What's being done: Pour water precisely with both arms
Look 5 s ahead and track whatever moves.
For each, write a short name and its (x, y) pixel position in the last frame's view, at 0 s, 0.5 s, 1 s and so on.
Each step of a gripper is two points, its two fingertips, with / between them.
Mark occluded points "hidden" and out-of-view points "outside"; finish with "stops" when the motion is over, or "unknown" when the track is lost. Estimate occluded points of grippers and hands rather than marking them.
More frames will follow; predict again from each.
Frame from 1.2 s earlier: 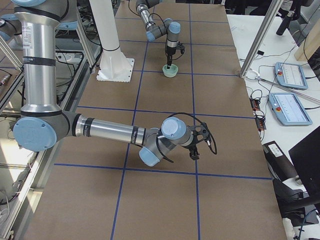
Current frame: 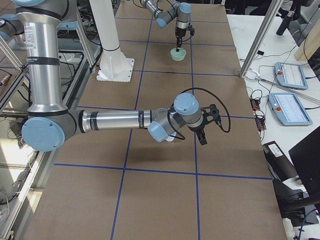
light green bowl: (178, 54) (178, 42) (178, 30) stops
robot's left gripper: (178, 52)/(178, 52) (181, 36)/(181, 36) (180, 27)/(180, 27) (179, 25)/(179, 25) (179, 25)/(179, 25) (181, 21)/(180, 24) (187, 10)/(186, 14) outside/(189, 3) outside outside outside
robot's right gripper: (199, 125)/(204, 141) (199, 120)/(205, 135) (194, 125)/(200, 140) (192, 122)/(197, 137) (192, 122)/(197, 137) (192, 122)/(197, 137) (191, 124)/(195, 139) (186, 130)/(189, 146) (183, 135)/(185, 151) stops

